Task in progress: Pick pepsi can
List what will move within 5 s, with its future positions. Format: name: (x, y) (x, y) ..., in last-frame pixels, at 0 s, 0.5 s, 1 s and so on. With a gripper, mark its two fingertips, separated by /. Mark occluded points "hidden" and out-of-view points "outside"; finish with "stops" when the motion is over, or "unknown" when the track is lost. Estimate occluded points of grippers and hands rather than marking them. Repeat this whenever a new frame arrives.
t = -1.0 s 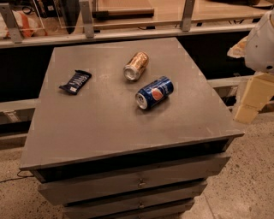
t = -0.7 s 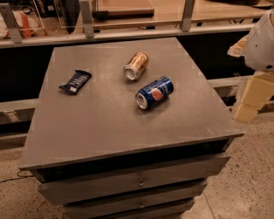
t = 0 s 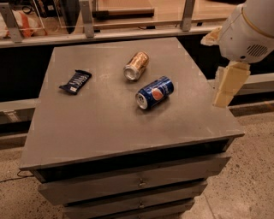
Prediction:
blue pepsi can: (155, 93) (155, 93) (155, 93) (155, 93) (155, 93) (155, 93) (157, 95) (160, 97) (161, 97) (167, 86) (177, 69)
robot gripper: (202, 42)/(218, 106) (177, 42)/(195, 100) (159, 47)/(182, 102) (146, 53)/(175, 106) (137, 62)/(173, 111) (134, 69)/(177, 113) (137, 77)/(175, 113) (143, 86)/(169, 112) (145, 90)/(165, 109) (152, 78)/(168, 99) (165, 58)/(174, 81)

